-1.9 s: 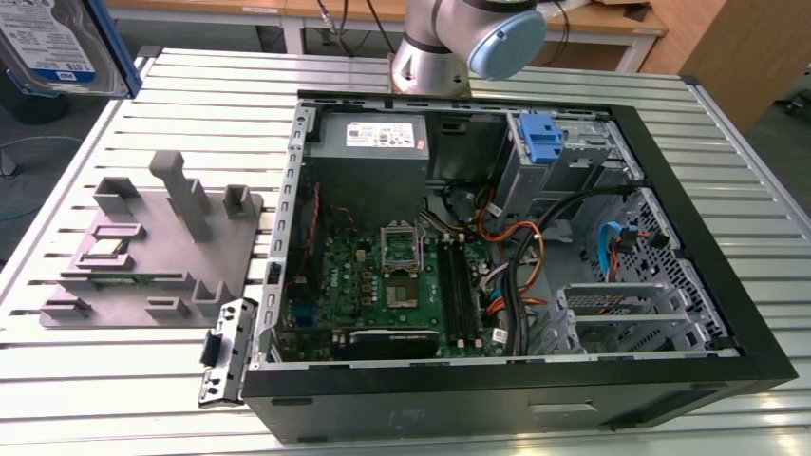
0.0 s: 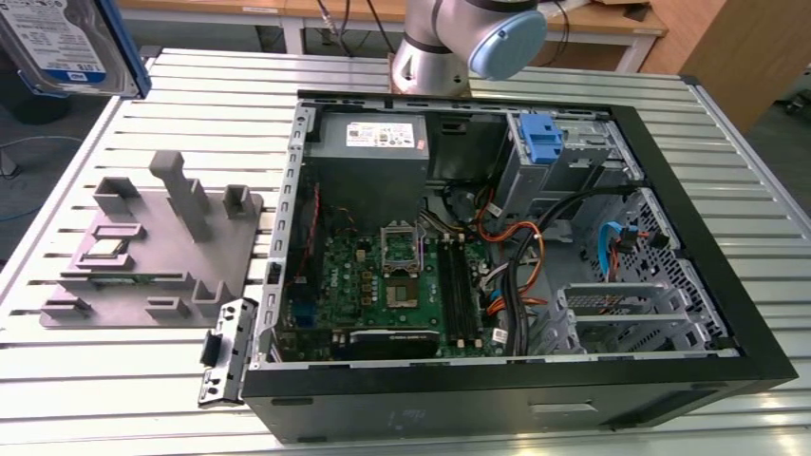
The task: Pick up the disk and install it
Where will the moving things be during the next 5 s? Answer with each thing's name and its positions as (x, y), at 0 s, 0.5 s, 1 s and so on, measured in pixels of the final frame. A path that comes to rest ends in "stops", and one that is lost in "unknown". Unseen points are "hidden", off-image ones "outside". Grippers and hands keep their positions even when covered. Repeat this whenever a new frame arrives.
hard disk in blue caddy: (68, 44) (70, 44) (72, 44) (75, 44) (78, 44) (80, 44) (82, 44) (83, 44) stops

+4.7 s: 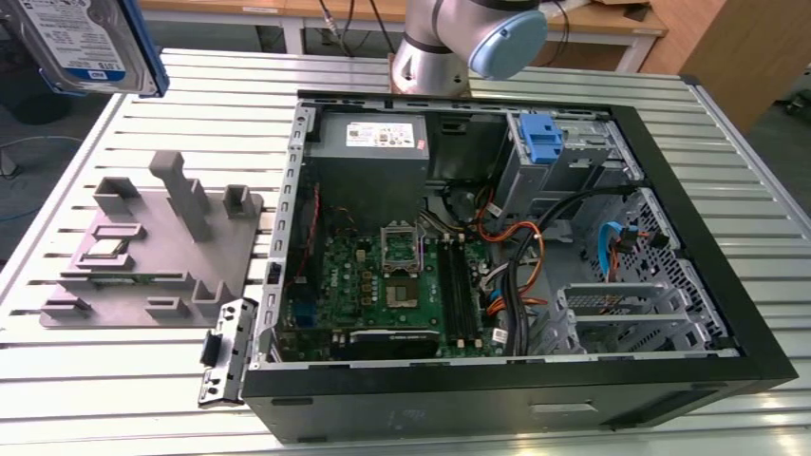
hard disk in blue caddy: (87, 44) (90, 44) (92, 44) (93, 44) (94, 44) (96, 44) (97, 44) (98, 44) (100, 44) stops

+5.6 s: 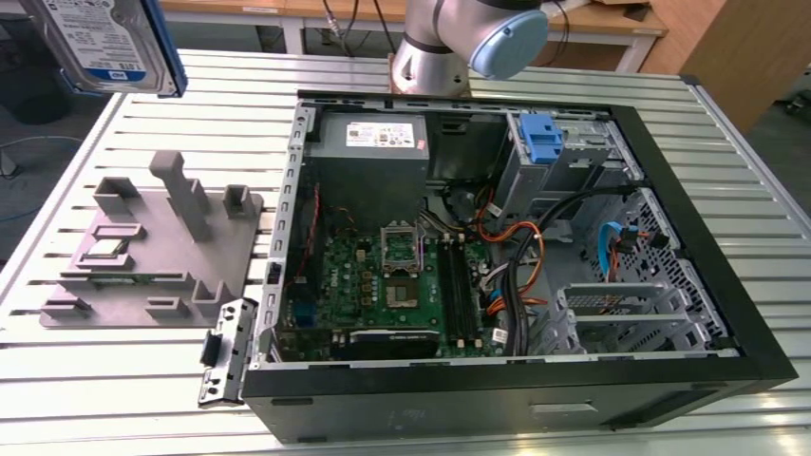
hard disk in blue caddy: (108, 44) (113, 44) (120, 44) (131, 44) (141, 44) (151, 44) (157, 44) (160, 44) (160, 44) (166, 45) (172, 45)

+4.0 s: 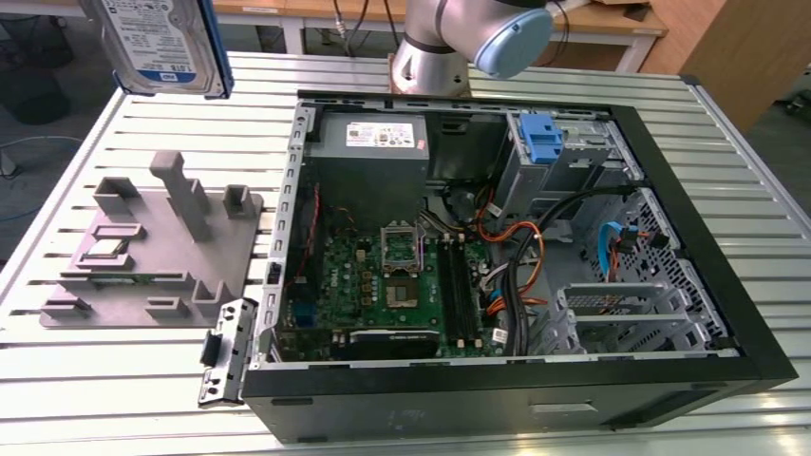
hard disk in blue caddy: (160, 44) (166, 45) (172, 45) (179, 45) (185, 45) (190, 46) (195, 46) (201, 46) (207, 46) (212, 46) (217, 46)

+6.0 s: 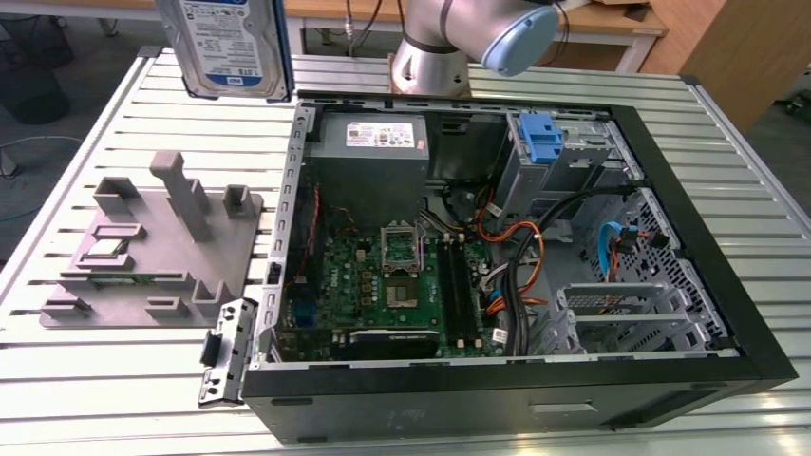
hard disk in blue caddy: (228, 46) (233, 46) (238, 46) (244, 47) (249, 47) (255, 47) (261, 47) (269, 47) (276, 48) (284, 48) (293, 48)

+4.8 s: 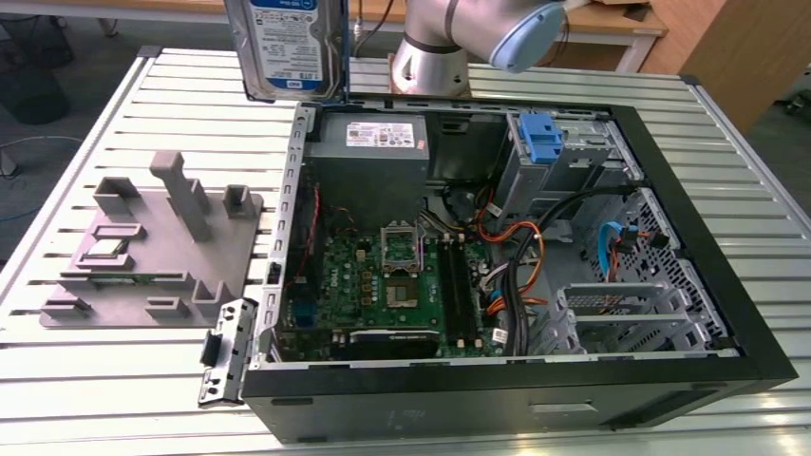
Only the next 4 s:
hard disk in blue caddy: (289, 48) (294, 48) (296, 48) (299, 48) (301, 48) (308, 48) (324, 49) (337, 49) (348, 49)

